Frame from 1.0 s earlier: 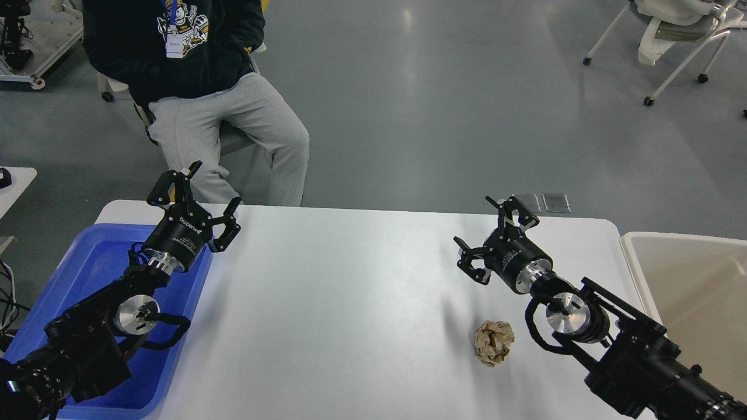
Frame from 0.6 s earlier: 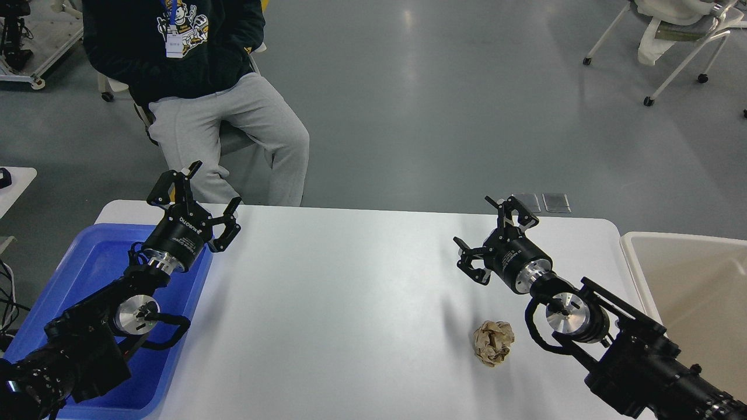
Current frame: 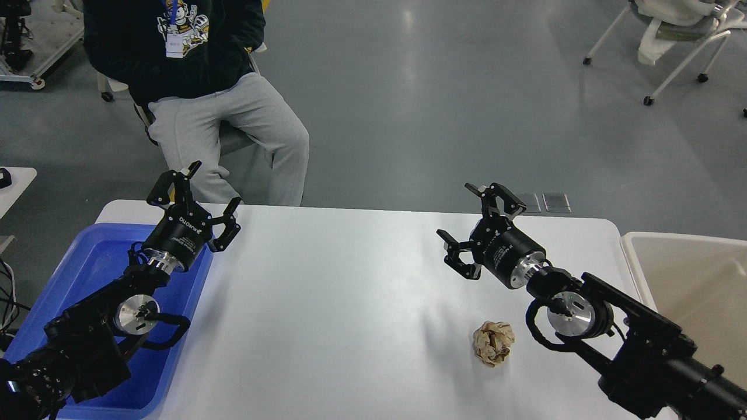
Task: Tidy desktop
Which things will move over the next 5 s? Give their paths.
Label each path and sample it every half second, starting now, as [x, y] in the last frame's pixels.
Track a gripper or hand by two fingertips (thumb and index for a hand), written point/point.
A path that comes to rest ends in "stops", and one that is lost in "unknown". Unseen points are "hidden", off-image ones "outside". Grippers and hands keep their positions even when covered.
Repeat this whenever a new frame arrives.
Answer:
crumpled brown paper ball: [494, 342] [494, 342] [494, 342] [494, 342] [494, 342] [494, 342] [493, 341] [484, 334] [487, 294] [537, 233] [627, 186]
robot's right gripper: [474, 185]/[447, 226] [480, 172]/[467, 220] [485, 215]/[502, 254] [498, 281]/[532, 299] [481, 298]/[517, 311] [472, 313]/[508, 323] [468, 325]/[494, 331] [480, 329]/[480, 329] [480, 295]/[480, 295] [526, 226]/[526, 226] [654, 172]/[654, 172]

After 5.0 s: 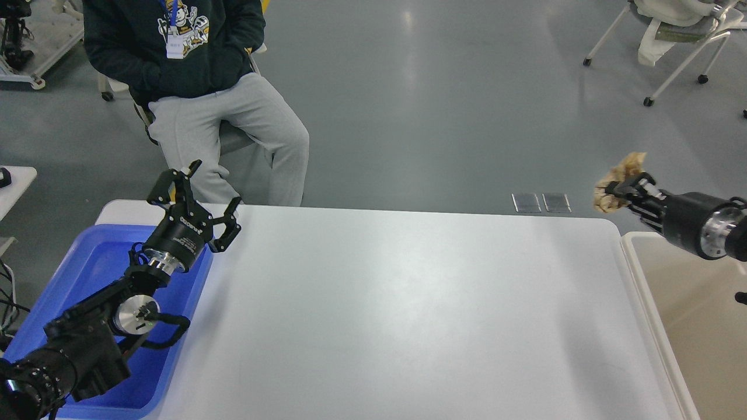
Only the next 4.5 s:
crumpled brown paper ball: [617, 183] [735, 218] [714, 287] [720, 325] [701, 346] hidden hidden hidden hidden hidden
hand on the left: outside outside outside outside outside outside outside outside [166, 70]/[167, 79] [176, 104]/[175, 111]
hand on the right: outside outside outside outside outside outside outside outside [223, 50]/[225, 61] [271, 107]/[289, 122]
robot's right gripper: [637, 174]/[637, 174] outside [730, 284]/[730, 284] [739, 331]/[734, 338] outside/[731, 362] outside/[729, 348] [719, 229]/[683, 265] [595, 151]/[560, 191] [496, 154]/[469, 196] [463, 186]/[439, 227]

